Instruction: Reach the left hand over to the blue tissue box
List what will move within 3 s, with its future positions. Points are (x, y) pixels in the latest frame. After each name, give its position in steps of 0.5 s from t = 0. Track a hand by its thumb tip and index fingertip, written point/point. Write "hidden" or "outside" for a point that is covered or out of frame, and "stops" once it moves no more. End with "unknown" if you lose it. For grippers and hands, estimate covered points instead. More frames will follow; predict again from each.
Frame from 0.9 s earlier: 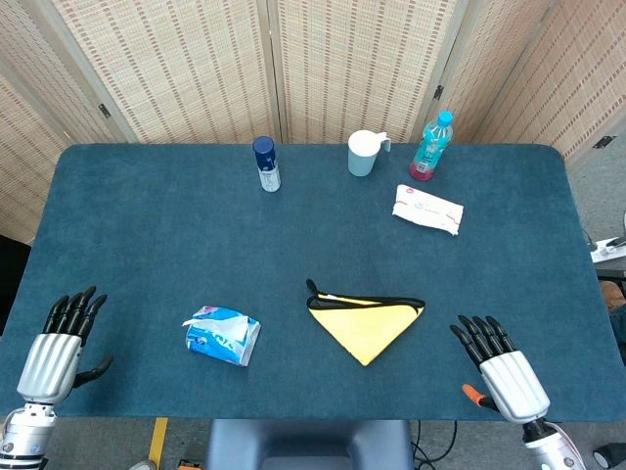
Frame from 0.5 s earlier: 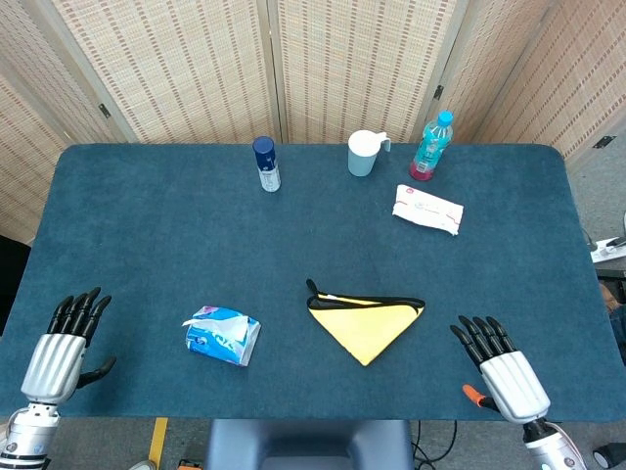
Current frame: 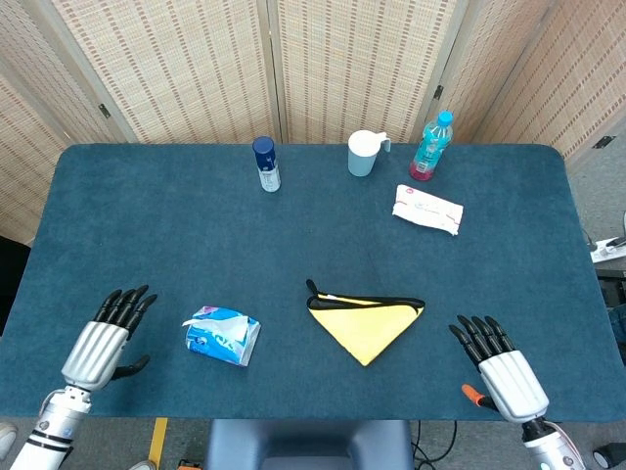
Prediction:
white tissue sheet: (219, 327) (219, 327) (220, 328) (221, 332) (221, 329) (200, 298) (156, 300)
left robot hand: (148, 357)/(155, 296) (181, 346)/(195, 295) (204, 336)/(218, 303) (207, 326)/(214, 314) (203, 310)/(210, 305) (180, 275)/(186, 267) (121, 283)/(127, 276)

